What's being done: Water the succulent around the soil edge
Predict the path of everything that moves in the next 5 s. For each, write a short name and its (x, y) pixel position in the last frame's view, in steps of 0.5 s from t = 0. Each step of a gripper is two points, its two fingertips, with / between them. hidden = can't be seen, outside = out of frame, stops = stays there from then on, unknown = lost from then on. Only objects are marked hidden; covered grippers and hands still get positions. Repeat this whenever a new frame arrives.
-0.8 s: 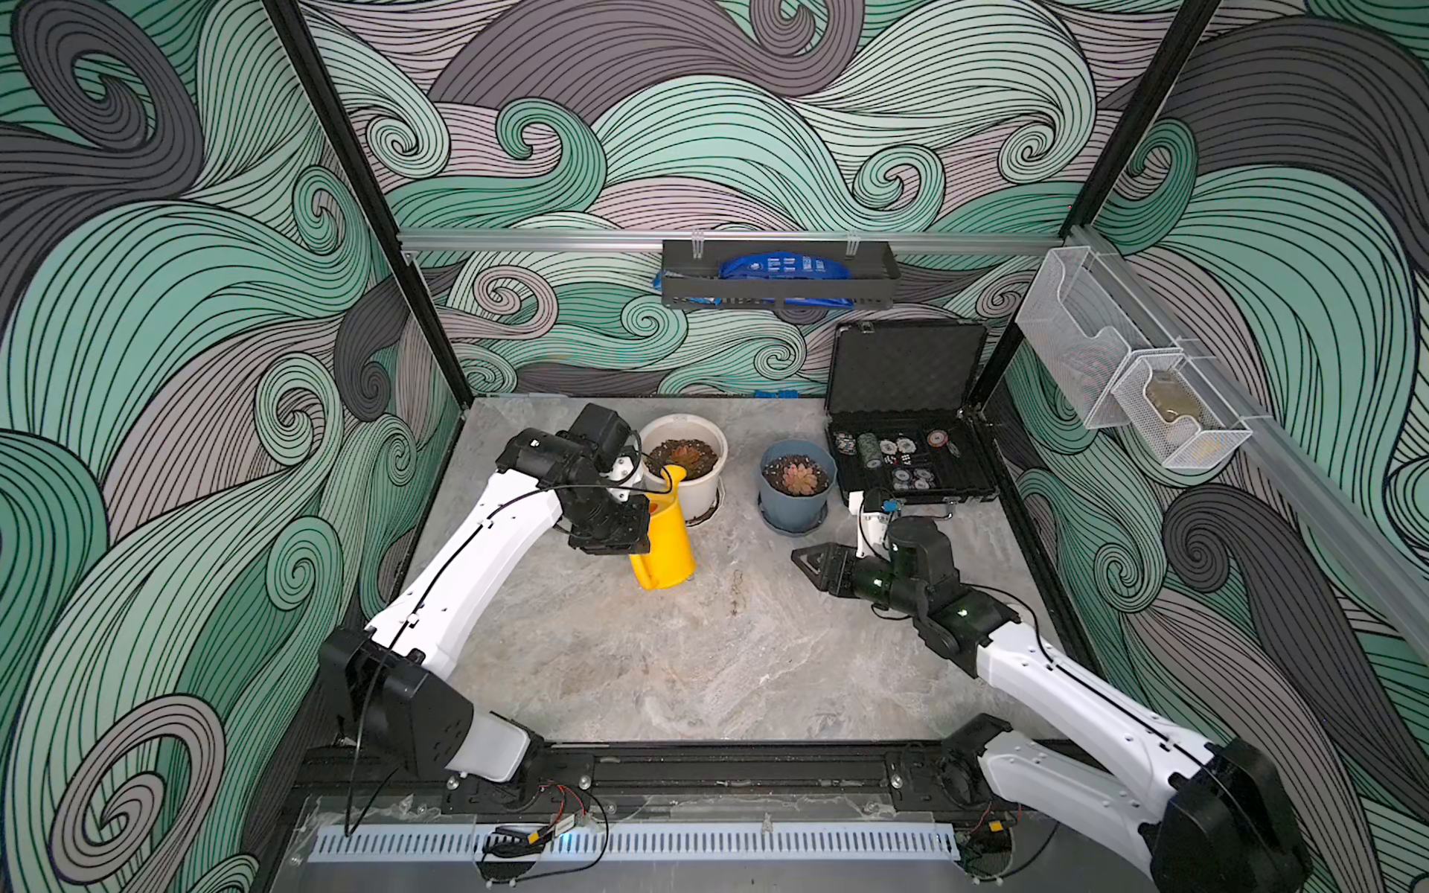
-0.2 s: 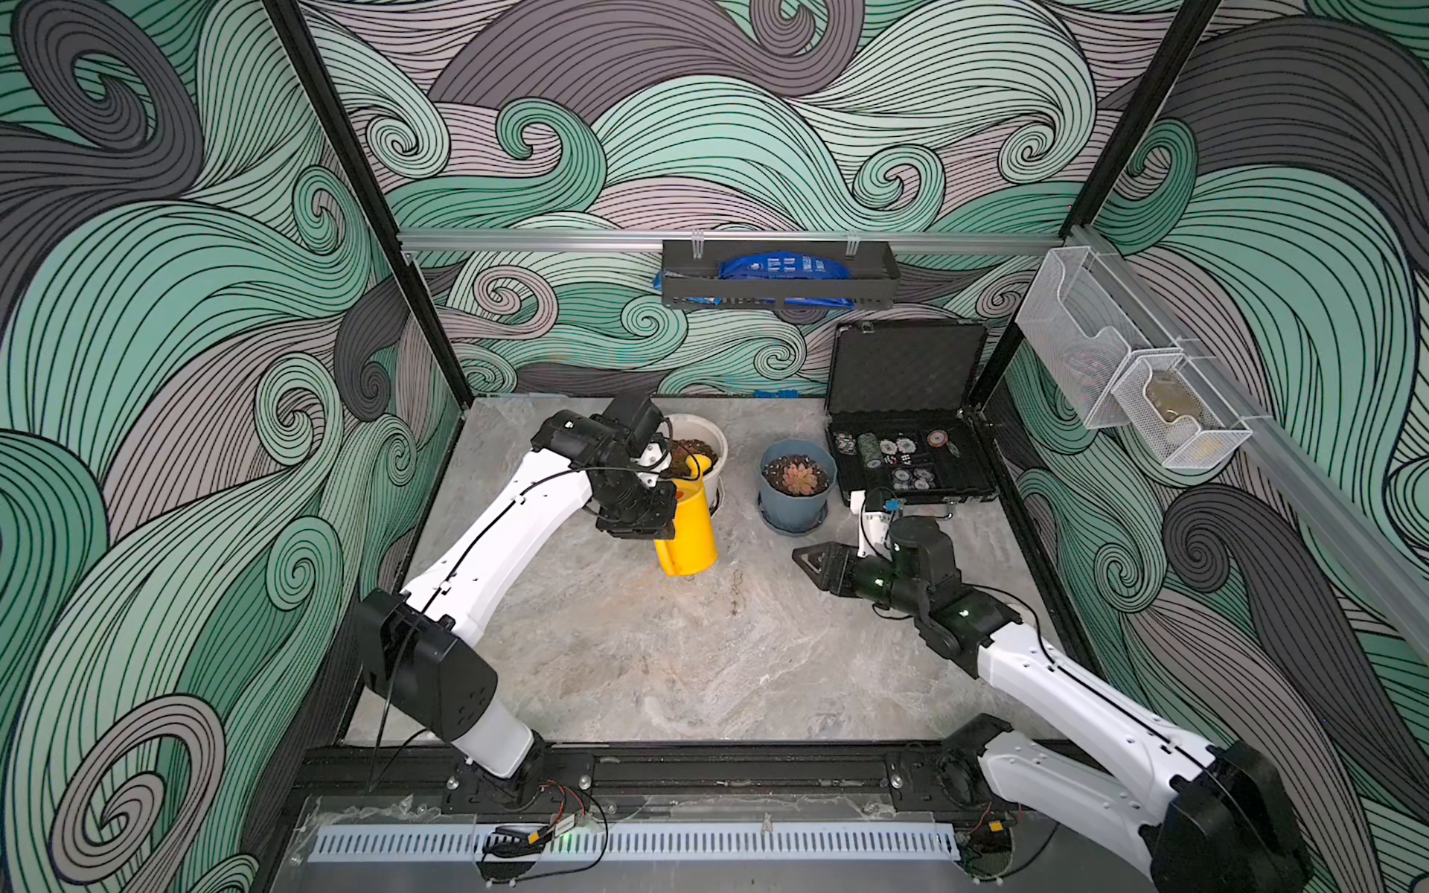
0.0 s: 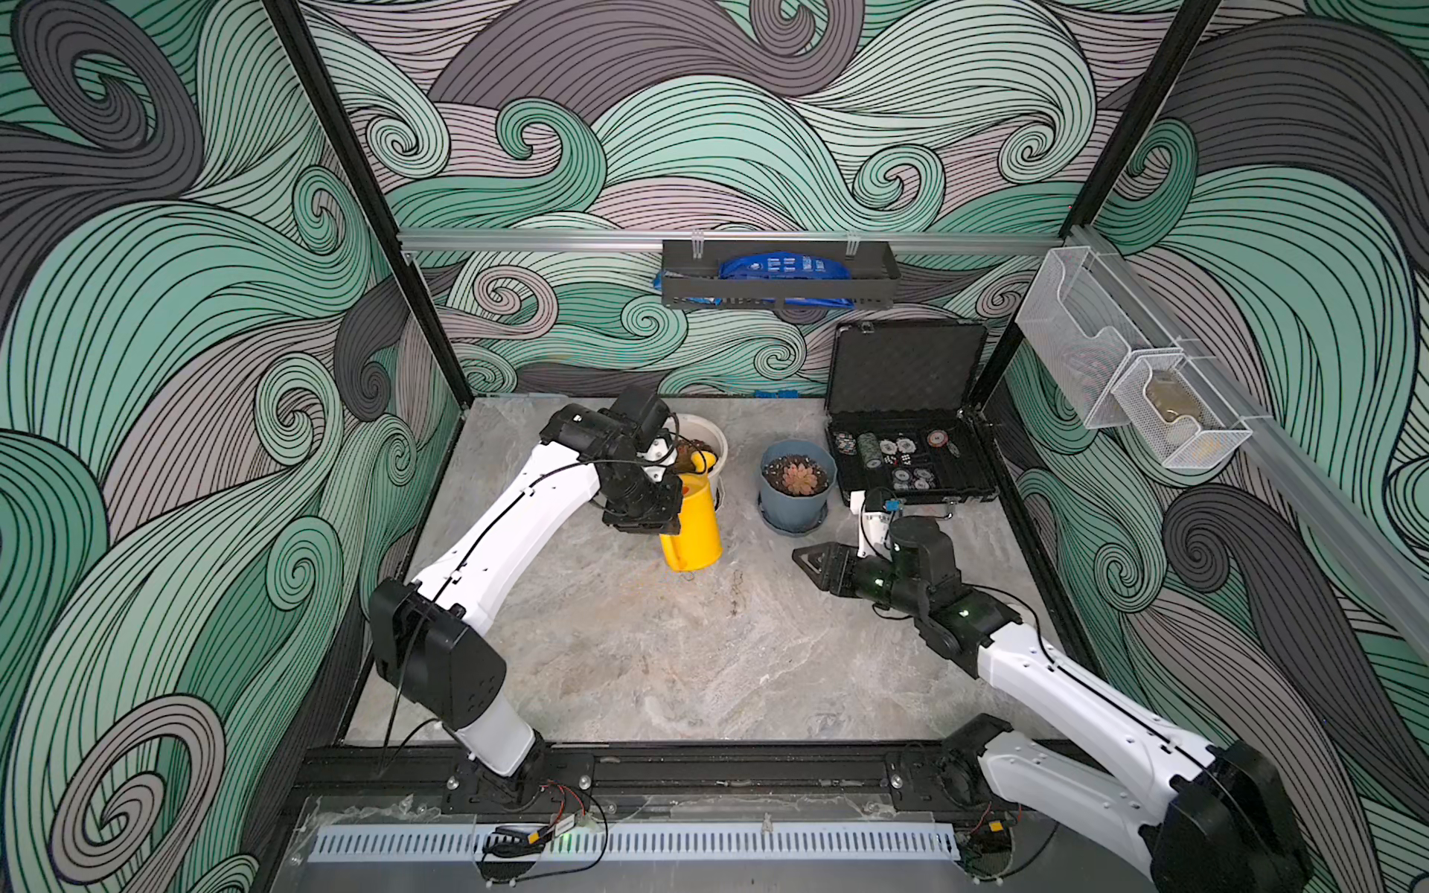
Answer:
yellow watering can: (690, 520) (699, 502) (701, 505) (676, 549) (699, 589) (730, 592) stops
left gripper: (668, 518)/(676, 527) (679, 498)/(688, 507) (679, 502)/(688, 513) (645, 576)/(656, 585) (674, 618)/(683, 625) (710, 621)/(721, 627) (714, 619)/(725, 626) (708, 615)/(727, 623) (685, 597)/(736, 610) (628, 549)/(704, 561) (548, 485)/(637, 483)
right gripper: (790, 556)/(797, 551) (790, 556)/(797, 551) (795, 556)/(802, 551) (799, 554)/(806, 549) (802, 556)/(808, 551) (802, 556)/(808, 551) (803, 554)/(808, 550) (804, 553)/(809, 549) (806, 552)/(812, 547) (841, 529)/(874, 526) (859, 489)/(910, 488)

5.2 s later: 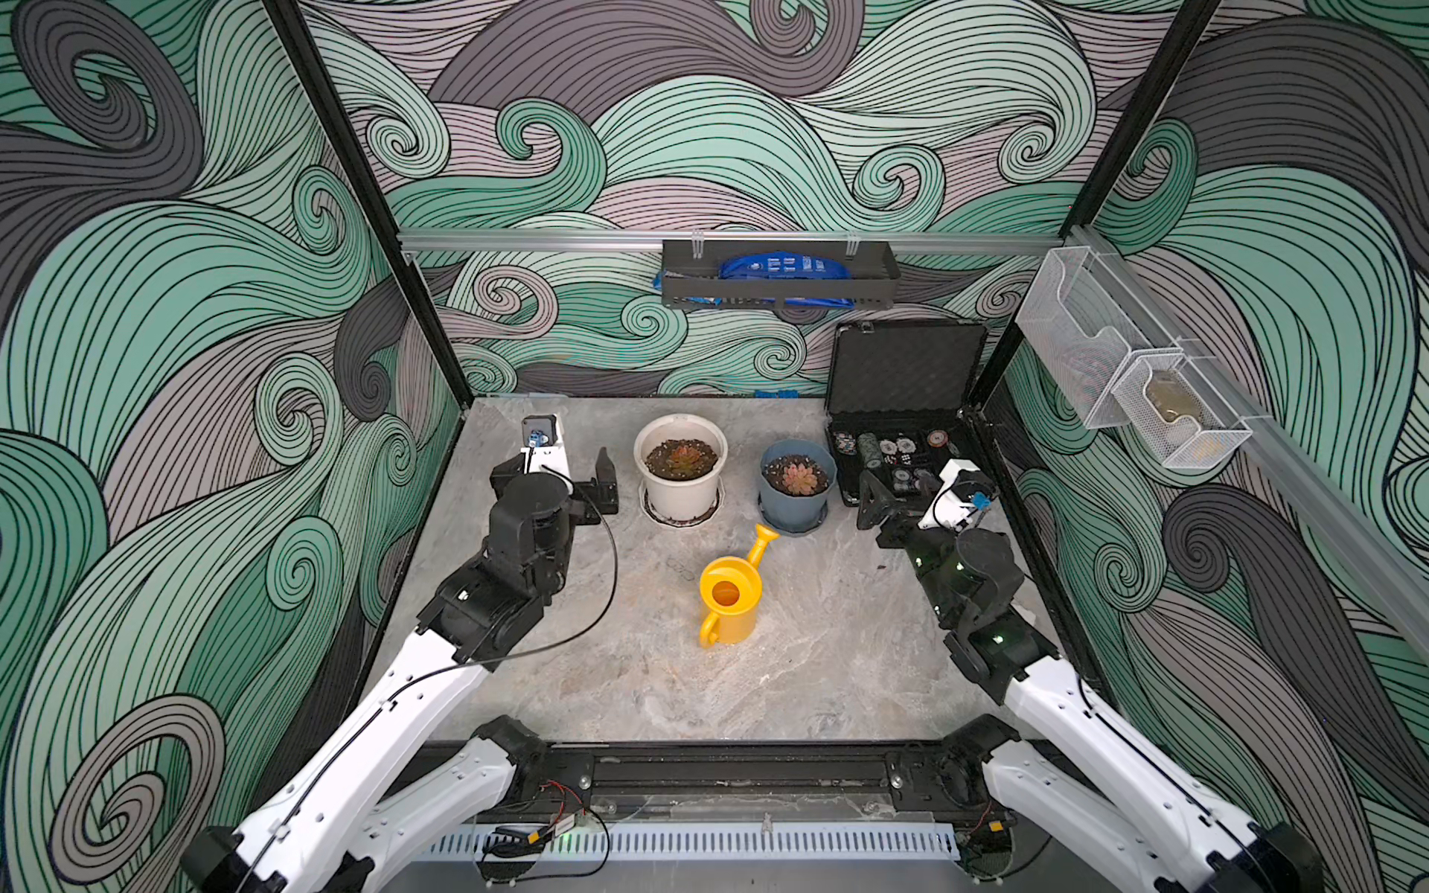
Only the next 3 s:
left gripper: (514, 458)/(605, 449) (490, 479)/(574, 468) (490, 526)/(568, 517) (500, 521)/(574, 514) (529, 513)/(592, 515) stops
right gripper: (864, 471)/(920, 471) (882, 480)/(945, 479) (887, 516)/(954, 521) (887, 518)/(955, 522) (875, 502)/(936, 505) stops

